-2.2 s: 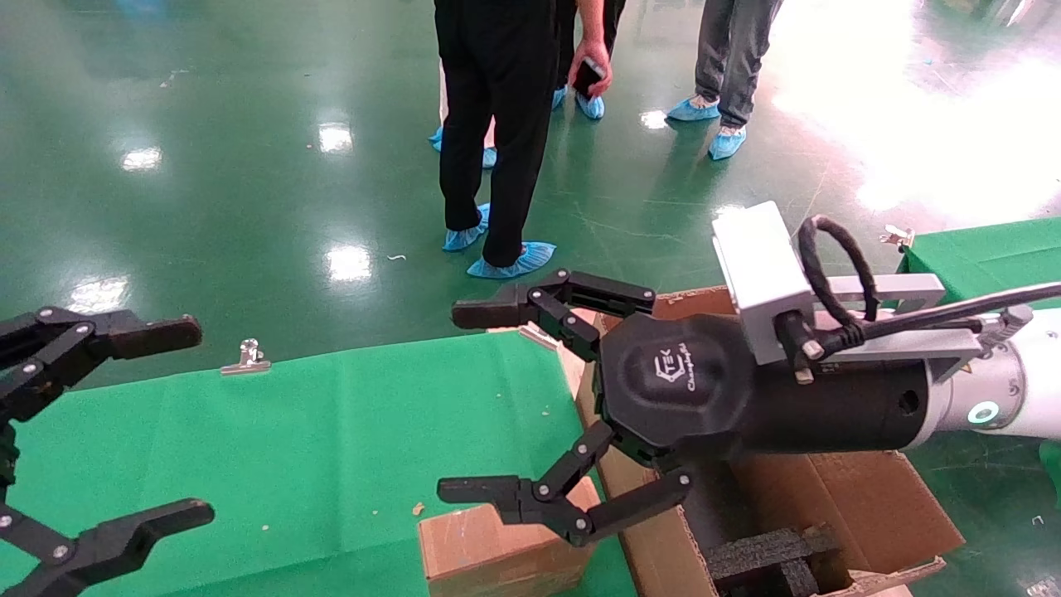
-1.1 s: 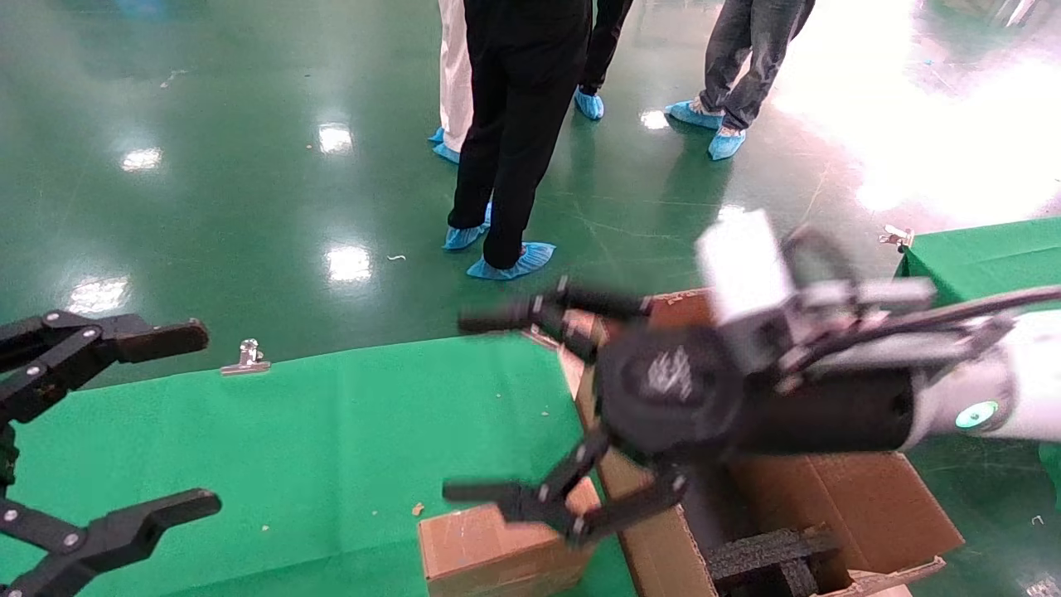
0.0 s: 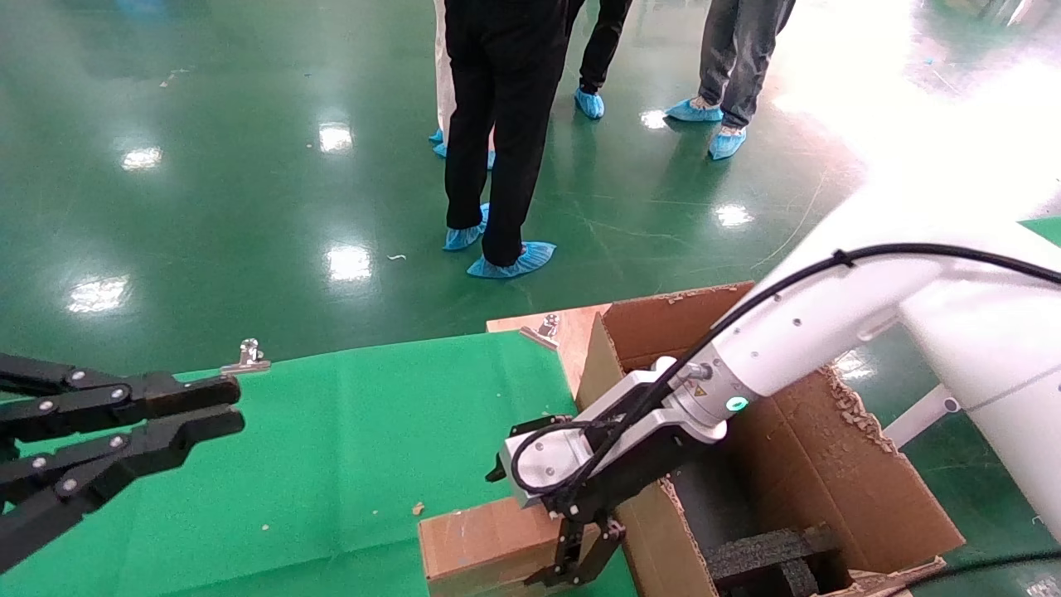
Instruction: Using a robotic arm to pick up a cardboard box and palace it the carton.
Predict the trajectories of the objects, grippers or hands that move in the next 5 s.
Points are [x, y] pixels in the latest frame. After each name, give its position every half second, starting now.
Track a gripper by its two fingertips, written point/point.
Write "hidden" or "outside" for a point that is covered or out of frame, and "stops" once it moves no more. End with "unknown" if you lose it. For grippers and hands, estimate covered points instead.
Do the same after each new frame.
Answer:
small brown cardboard box: [507, 546] [507, 546] [507, 546] [508, 547] [499, 497] [528, 349] [661, 288] [736, 312] [793, 350] [849, 388] [837, 419]
robot's left gripper: [107, 462]/[104, 422] [108, 449]/[107, 432] [104, 470]/[101, 414] [85, 513]/[81, 386] [65, 541]/[62, 373] stops
robot's right gripper: [518, 574]/[489, 489] [530, 566]/[494, 489] [527, 566]/[493, 492] [518, 560]/[493, 504] [504, 516]/[493, 489] [545, 352]/[537, 331] [671, 276]/[667, 257] [808, 328]/[806, 310] [847, 366]/[849, 352] [859, 367]/[867, 359] [859, 381]/[867, 375]

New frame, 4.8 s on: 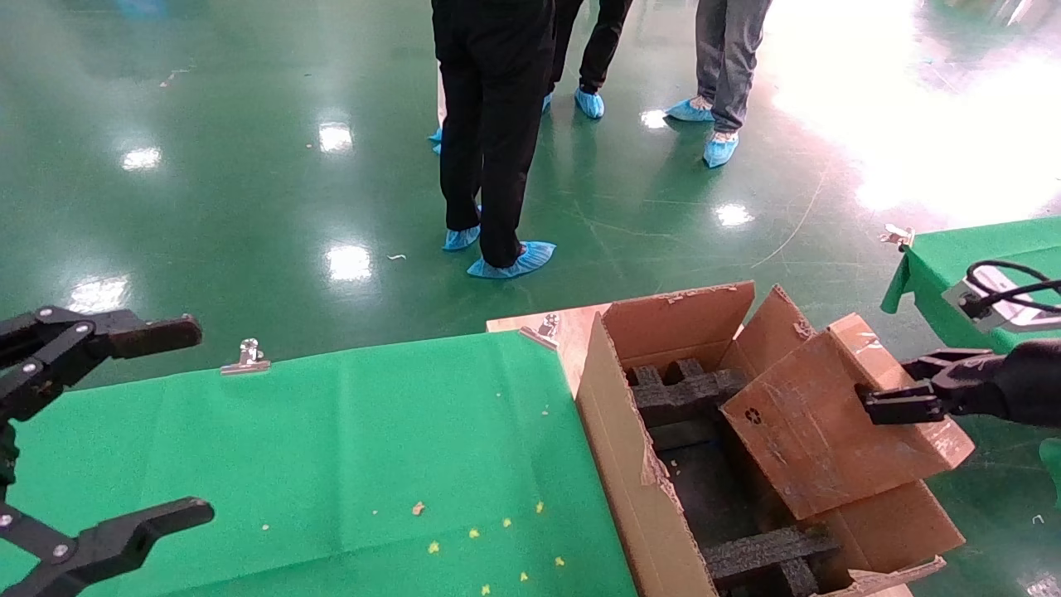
small brown cardboard box: [842, 418] [831, 420] [831, 413] [816, 421] [804, 428] [792, 438] [785, 450] [781, 459] [778, 461] [775, 464] [761, 486]
robot's right gripper: [860, 378]/[868, 371] [851, 383]/[859, 377] [841, 380]/[850, 377] [822, 385]/[832, 382] [806, 394]/[816, 392] [793, 406]/[802, 403] [783, 425]/[792, 423] [773, 439]/[782, 436] [767, 444]/[776, 441] [764, 445]/[777, 440] [755, 448]/[784, 436]

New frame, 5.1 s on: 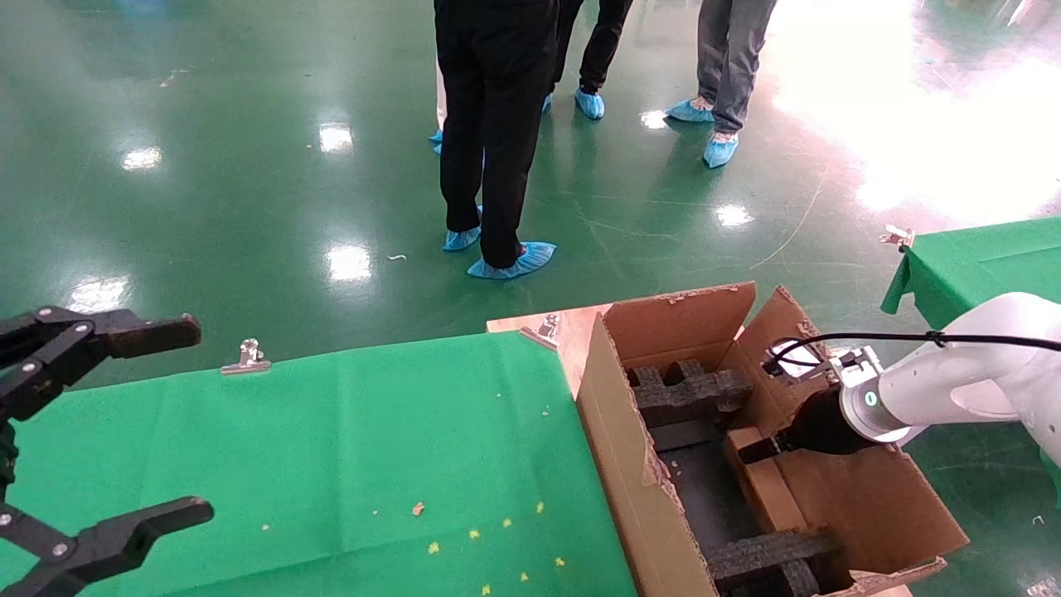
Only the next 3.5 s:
robot's right gripper: [753, 447]/[785, 434] [735, 402]/[777, 383] [654, 312]/[696, 281] [582, 328]/[622, 283] [542, 345]/[578, 294] [489, 373]/[521, 307] [452, 404]/[478, 317] [443, 440]/[459, 324]

